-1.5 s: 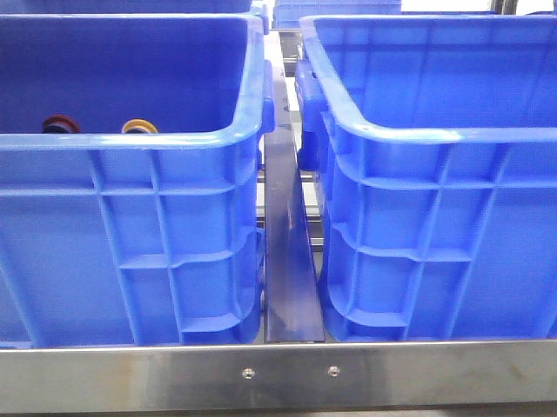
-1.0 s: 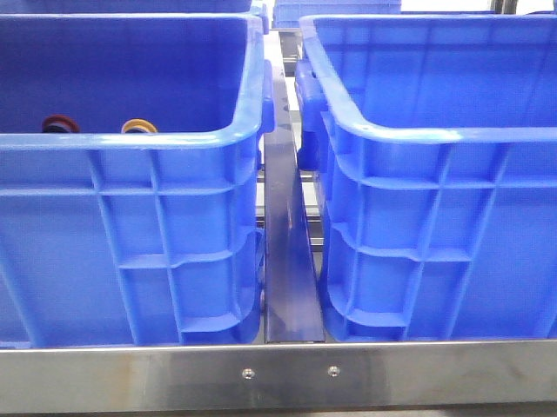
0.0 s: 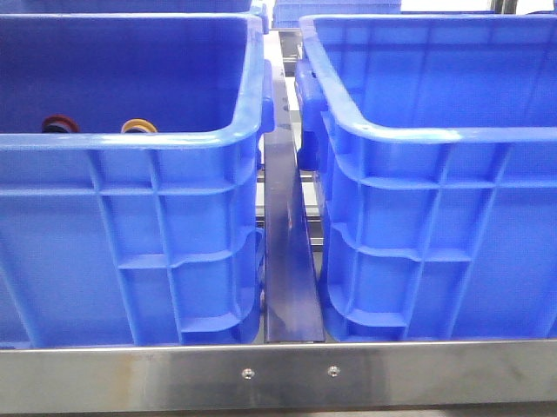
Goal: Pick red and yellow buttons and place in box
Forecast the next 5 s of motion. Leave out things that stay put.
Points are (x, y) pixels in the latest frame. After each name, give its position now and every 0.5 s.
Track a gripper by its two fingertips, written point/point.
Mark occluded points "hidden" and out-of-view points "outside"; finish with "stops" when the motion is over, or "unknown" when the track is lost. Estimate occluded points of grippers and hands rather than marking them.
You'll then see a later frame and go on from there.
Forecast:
red push button: (58, 133) (58, 133) (58, 133) (58, 133) (56, 131) (58, 106) (67, 46) (143, 16) (264, 7) (256, 17) (256, 17)
left gripper: outside outside outside (0, 155)/(64, 144) (17, 154)/(60, 144) (36, 130)/(64, 118) (55, 73)/(79, 51) (136, 47)/(158, 18) (258, 42)/(278, 7) (252, 60)/(280, 14) (252, 60)/(280, 14)

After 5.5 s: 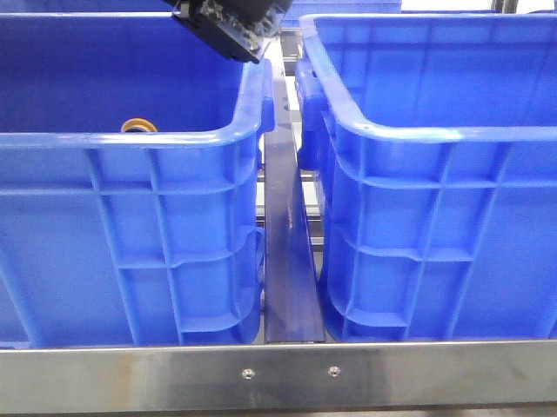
red push button: (256, 17) (256, 17) (258, 22) (262, 33) (266, 44) (268, 49) (293, 42) (398, 30) (405, 43) (423, 90) (434, 113)
left gripper: (252, 60)/(280, 14) (252, 60)/(280, 14) (254, 65)/(282, 19) (258, 77)/(287, 29) (262, 88)/(291, 39) (265, 94)/(298, 47) (250, 75)/(293, 40) (186, 4)/(239, 0) outside outside outside
right gripper: outside outside outside outside outside outside outside outside outside (409, 67)/(443, 61) (418, 96)/(452, 90)

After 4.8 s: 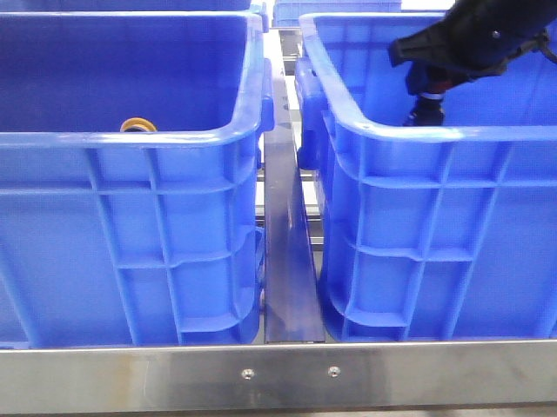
red push button: (429, 108) (441, 120) stops
yellow push button: (138, 135) (138, 135) (138, 135) (138, 135) (138, 135) (138, 135) (138, 135) (138, 135) (137, 122) (138, 48) (216, 10)
left gripper: outside outside outside outside outside outside (29, 87)/(113, 69) (70, 148)/(147, 138) (100, 147)/(146, 140) (120, 96)/(146, 68) (194, 40)/(222, 14)
right gripper: (414, 89)/(447, 83) (424, 107)/(458, 100) (436, 79)/(479, 73) (449, 51)/(501, 46) (461, 23)/(522, 19) outside outside outside outside outside outside

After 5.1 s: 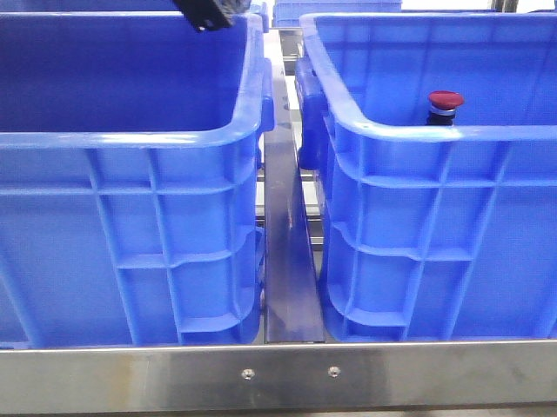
yellow push button: (231, 3) (243, 10) (243, 10) (244, 10) (295, 16) (379, 26) (463, 35) (511, 59) (530, 90) (529, 110) (532, 122)
left gripper: (209, 29)/(237, 3) (222, 44)/(252, 10) (222, 44)/(252, 10) (223, 45)/(254, 11) (214, 39)/(252, 9) (199, 29)/(249, 5) (183, 19)/(245, 2) (177, 15)/(244, 0) stops
right gripper: outside outside outside outside outside outside (494, 9)/(533, 3) (506, 32)/(542, 27) (521, 68)/(555, 65) (517, 96)/(552, 92) (516, 109)/(554, 103)

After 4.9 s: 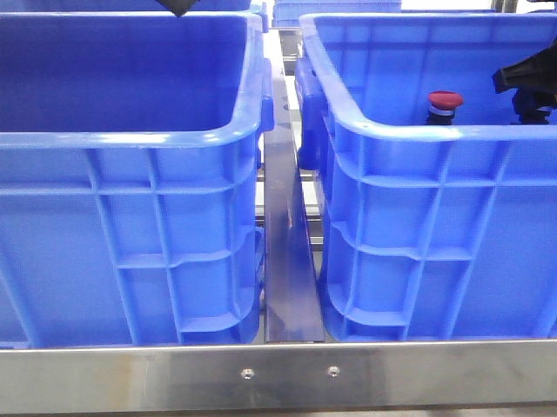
right gripper: (518, 109)/(554, 103) (507, 109)/(555, 102) (540, 59)/(555, 54) outside outside outside outside outside outside outside outside

